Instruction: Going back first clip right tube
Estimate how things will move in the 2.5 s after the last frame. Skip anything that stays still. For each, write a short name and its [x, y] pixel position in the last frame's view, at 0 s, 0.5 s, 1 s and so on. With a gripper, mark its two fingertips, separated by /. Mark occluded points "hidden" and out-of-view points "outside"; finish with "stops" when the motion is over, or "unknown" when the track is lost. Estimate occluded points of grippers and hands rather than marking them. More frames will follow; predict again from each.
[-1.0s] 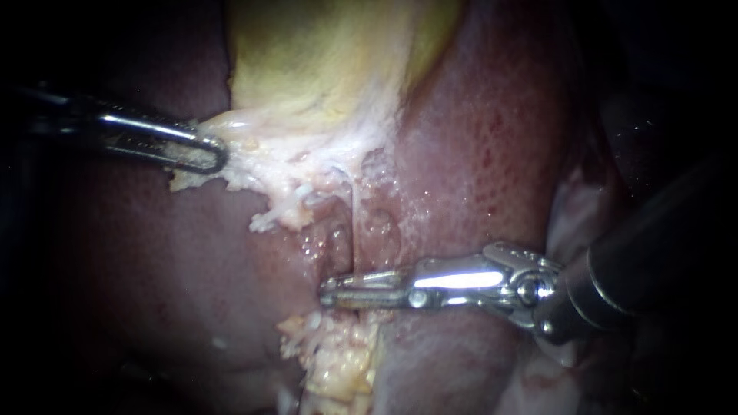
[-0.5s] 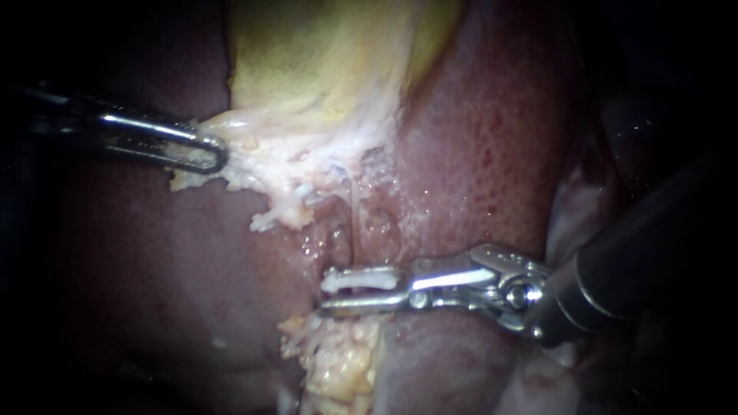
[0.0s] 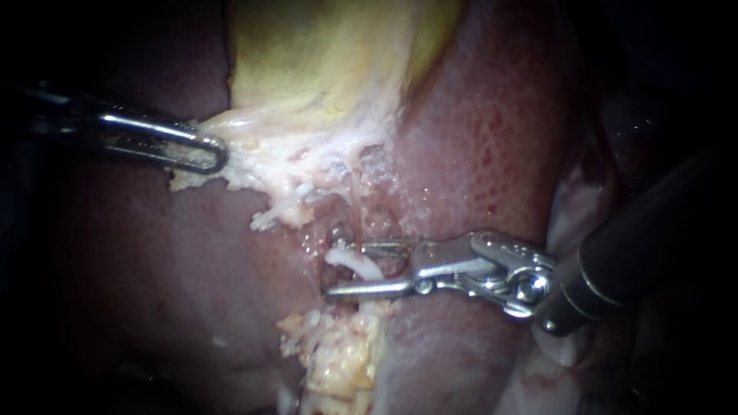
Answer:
left gripper: [226, 154]/[221, 164] [225, 154]/[220, 164] [225, 154]/[220, 164] [225, 155]/[220, 165] [233, 162]/[228, 171] [242, 169]/[237, 178]
right gripper: [336, 241]/[323, 295] [345, 243]/[330, 294] [346, 234]/[332, 280] [381, 215]/[371, 275] [409, 206]/[405, 274] [436, 201]/[438, 274]

